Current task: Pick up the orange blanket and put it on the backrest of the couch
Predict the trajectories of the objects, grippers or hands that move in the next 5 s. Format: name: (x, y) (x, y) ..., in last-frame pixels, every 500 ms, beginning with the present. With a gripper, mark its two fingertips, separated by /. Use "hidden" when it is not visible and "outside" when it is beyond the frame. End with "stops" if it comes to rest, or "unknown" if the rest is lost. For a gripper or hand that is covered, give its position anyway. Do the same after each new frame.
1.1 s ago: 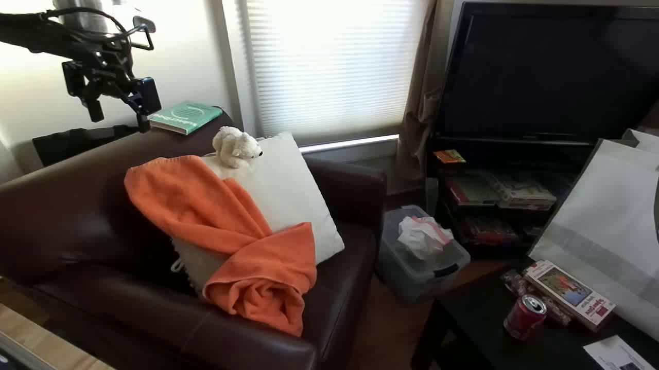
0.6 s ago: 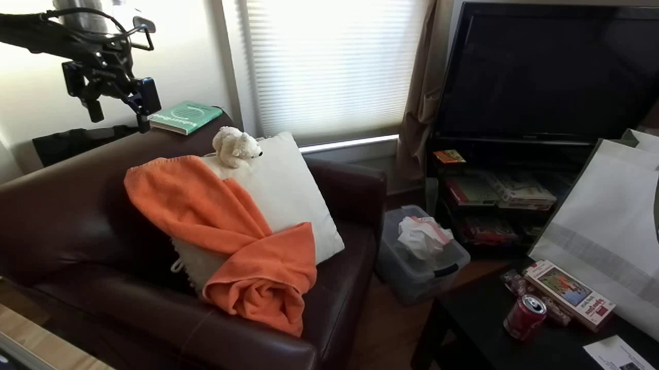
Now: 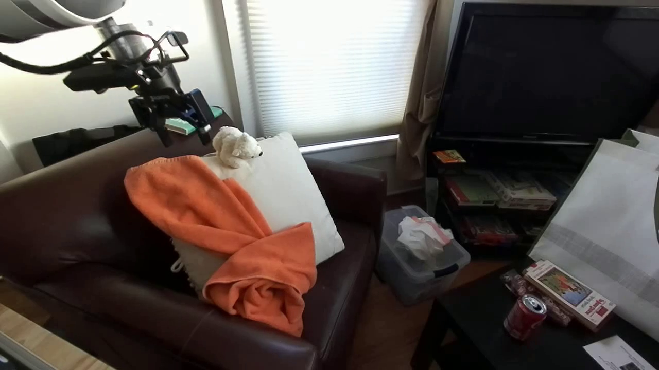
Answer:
gripper: (206, 143)/(170, 145) (242, 202)/(210, 203) (248, 225)/(216, 224) (246, 245)/(213, 243) (250, 268)/(220, 261) (258, 278)/(234, 269) (257, 286)/(247, 281) (251, 284)/(249, 283) (221, 281)/(217, 281) (196, 243)/(192, 244) (198, 237)/(195, 238)

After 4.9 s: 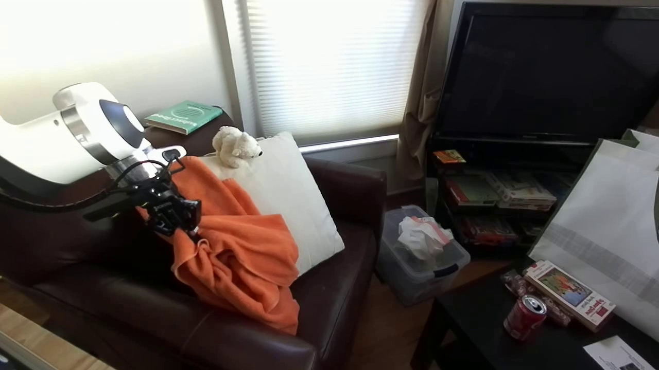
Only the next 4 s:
orange blanket: (218, 238) (216, 224) (187, 187) (151, 157) (124, 135) (87, 106) (87, 117) (90, 150) (93, 175)
gripper: (197, 243)/(194, 245) (201, 176)/(198, 178) (138, 99)/(137, 103) (102, 65)/(101, 69) (58, 15)/(56, 19) outside outside (6, 17)/outside (73, 39)/(47, 38)

